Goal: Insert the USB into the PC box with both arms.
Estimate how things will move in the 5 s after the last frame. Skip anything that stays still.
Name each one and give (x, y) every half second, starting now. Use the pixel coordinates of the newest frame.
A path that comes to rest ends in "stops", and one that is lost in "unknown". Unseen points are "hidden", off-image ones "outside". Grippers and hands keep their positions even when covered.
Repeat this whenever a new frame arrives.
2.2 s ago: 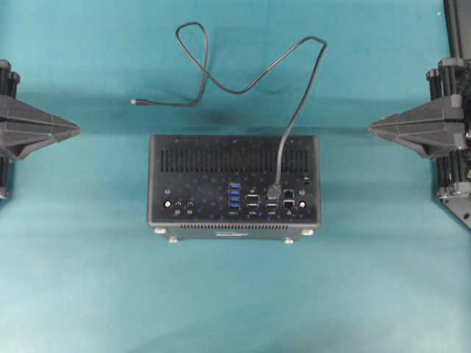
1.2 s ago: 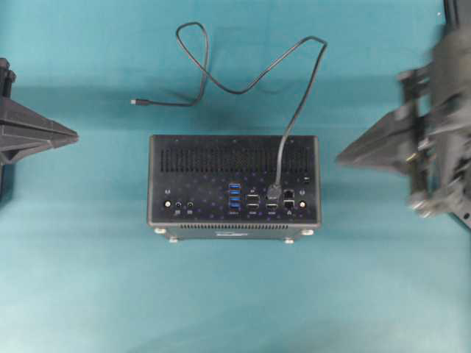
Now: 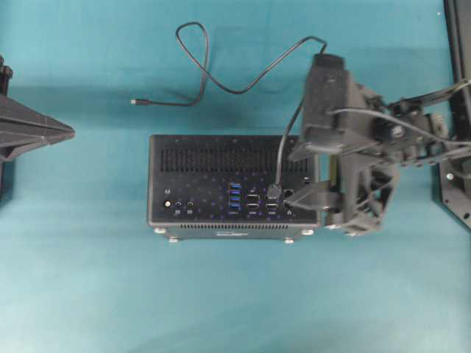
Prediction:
black USB cable: (240, 93) (239, 92) (238, 92) (238, 92) (239, 91) (240, 90) (231, 90) (220, 92) stops
robot's left gripper: (51, 128) (50, 128) (50, 130) (50, 130) (50, 131) (50, 135) (46, 135) (41, 135) stops
robot's right gripper: (304, 177) (289, 182) (285, 181) (285, 180) (283, 183) (282, 185) (266, 170) (246, 168) (242, 172) (243, 176) (246, 179)

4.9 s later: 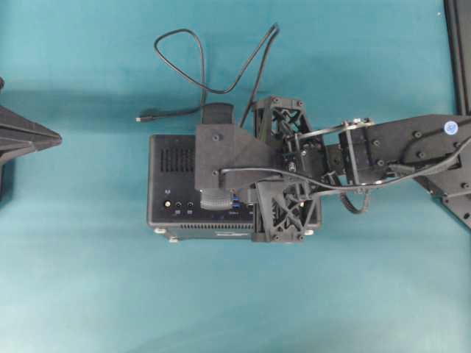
robot's right gripper: (246, 180) (249, 179) (248, 185) (247, 186) (248, 191) (246, 190) (247, 192) (247, 176) (243, 171) (243, 169) (247, 171)

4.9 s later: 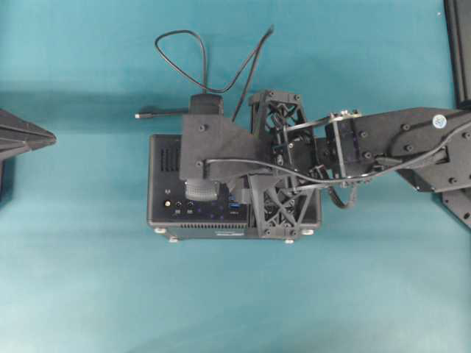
robot's right gripper: (246, 171) (249, 176) (249, 174) (248, 179) (252, 173) (253, 179) (252, 172) (252, 179) stops

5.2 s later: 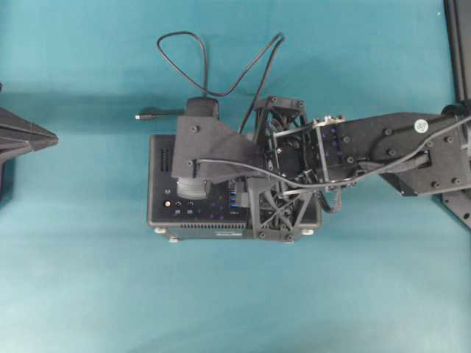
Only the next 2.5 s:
robot's left gripper: (39, 137) (39, 137) (32, 134) (27, 131) stops
robot's right gripper: (254, 176) (256, 174) (274, 159) (299, 169) (334, 165) (358, 164)

